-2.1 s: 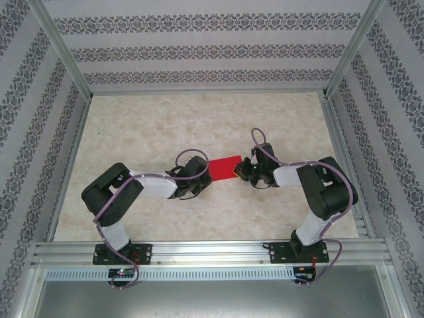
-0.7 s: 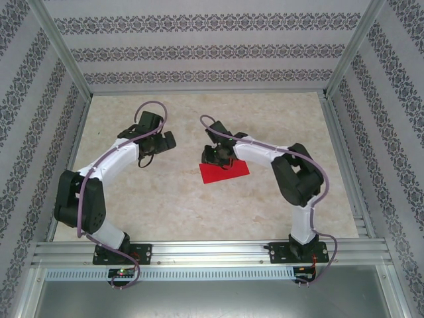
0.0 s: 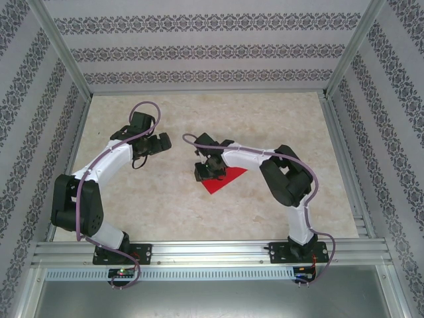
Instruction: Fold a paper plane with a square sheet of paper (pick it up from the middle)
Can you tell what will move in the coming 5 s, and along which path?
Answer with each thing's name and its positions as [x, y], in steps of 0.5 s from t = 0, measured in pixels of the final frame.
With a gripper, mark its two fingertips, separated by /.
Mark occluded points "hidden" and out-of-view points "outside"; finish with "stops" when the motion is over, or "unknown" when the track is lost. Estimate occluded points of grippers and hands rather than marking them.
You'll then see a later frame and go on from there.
robot's left gripper: [143, 153]/[165, 145] [153, 160]/[173, 151] [168, 169]/[183, 160] [187, 187]/[199, 179] [194, 189]/[205, 181] [199, 192]/[210, 184] [203, 192]/[214, 183] [206, 191]/[217, 183] [211, 184]/[220, 177] [219, 177]/[227, 170] [220, 176]/[227, 170]
robot's right gripper: [199, 180]/[204, 179] [221, 165]/[230, 167] [224, 167]/[231, 170] [217, 162]/[223, 164] [220, 157]/[225, 159] [221, 154]/[226, 157] [221, 154]/[226, 157] [222, 154]/[226, 157] [222, 155]/[226, 157] [222, 157]/[226, 159] [227, 151]/[231, 154]

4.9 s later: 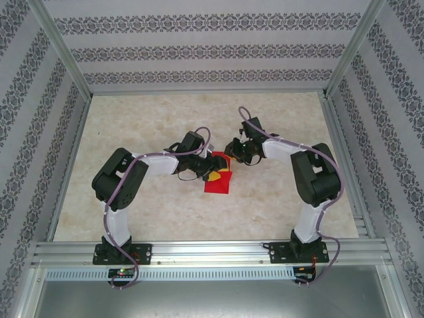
robot's right gripper: [225, 154]/[229, 157] [231, 164]/[236, 167] [227, 169]/[230, 171] [228, 171]/[232, 173] [229, 173]/[235, 175] [227, 172]/[230, 174] [227, 176]/[229, 177] stops

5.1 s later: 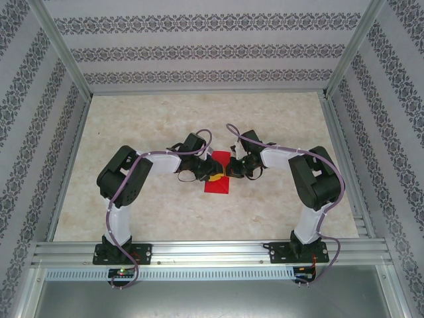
robot's left gripper: [220, 178]/[223, 175] [219, 178]/[223, 176] [219, 179]/[222, 177] [219, 179]/[221, 177] [219, 179]/[221, 177] [218, 179]/[220, 178] [218, 179]/[220, 178] [218, 179]/[220, 178] [217, 179]/[219, 178] [210, 174]/[212, 173] [200, 162]/[203, 161]
robot's right gripper: [226, 175]/[226, 175] [226, 175]/[226, 175] [227, 174]/[229, 175] [230, 174]/[231, 175] [221, 187]/[222, 187] [224, 189]/[224, 189] stops

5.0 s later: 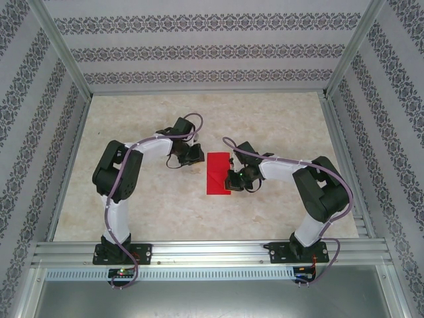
robot's left gripper: [200, 162]/[203, 161] [212, 173]/[212, 173] [212, 176]/[213, 176] [212, 176]/[213, 176] [212, 176]/[213, 176] [212, 176]/[212, 176] [212, 176]/[212, 176] [215, 172]/[215, 172] [216, 175]/[217, 175] [221, 181]/[221, 181] [219, 181]/[219, 181]
robot's right gripper: [227, 189]/[227, 189] [227, 189]/[227, 189] [227, 189]/[227, 189] [220, 178]/[220, 178] [217, 180]/[217, 180] [219, 184]/[219, 184] [230, 195]/[230, 195] [225, 183]/[225, 183] [227, 186]/[227, 186] stops

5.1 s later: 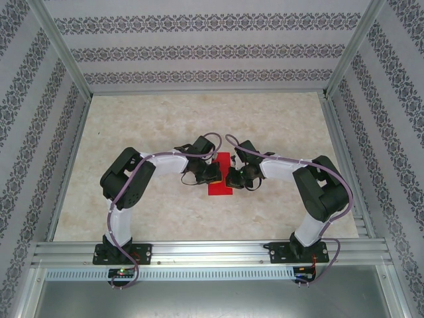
red folded paper: [220, 174] [220, 174] [220, 174] [220, 174] [220, 174] [220, 174] [220, 174] [220, 174] [220, 174] [219, 170] [192, 138]
robot's left gripper: [219, 181]/[219, 180] [206, 170]/[207, 170] [199, 162]/[208, 158] [206, 174]/[215, 168] [209, 178]/[217, 172] [210, 180]/[218, 174] [210, 181]/[218, 175] [214, 180]/[220, 175] [217, 178]/[221, 175] [218, 172]/[218, 172] [196, 142]/[197, 142]
robot's right gripper: [227, 186]/[227, 186] [227, 186]/[227, 186] [224, 164]/[230, 166] [224, 168]/[230, 170] [225, 168]/[228, 170] [225, 173]/[230, 175] [227, 173]/[228, 174] [229, 173]/[230, 173] [229, 170]/[232, 171] [240, 148]/[255, 155] [251, 145]/[268, 155]

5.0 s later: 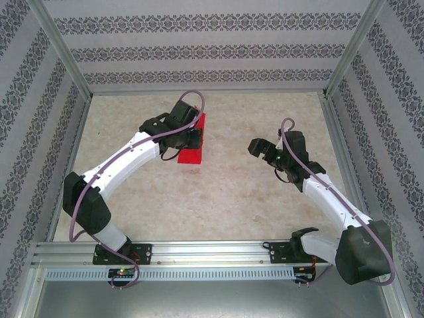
red folded paper: [192, 138] [178, 137] [186, 145] [195, 154] [197, 161] [197, 161] [198, 162] [203, 167] [217, 175] stops
robot's left gripper: [196, 141]/[196, 141] [183, 147]/[183, 148] [190, 158]/[191, 159] [196, 163]/[204, 167] [190, 144]/[215, 145] [137, 163]/[160, 154] [136, 169]/[157, 158] [139, 168]/[159, 156] [161, 163]/[173, 156] [210, 170]/[214, 169] [214, 173]/[217, 172]
robot's right gripper: [251, 146]/[268, 155] [266, 153]/[284, 165] [271, 164]/[290, 177] [271, 162]/[290, 176] [245, 146]/[263, 156] [180, 151]/[192, 153] [174, 163]/[186, 164] [185, 177]/[196, 175] [204, 183]/[215, 182] [231, 181]/[240, 185] [228, 189]/[236, 193]

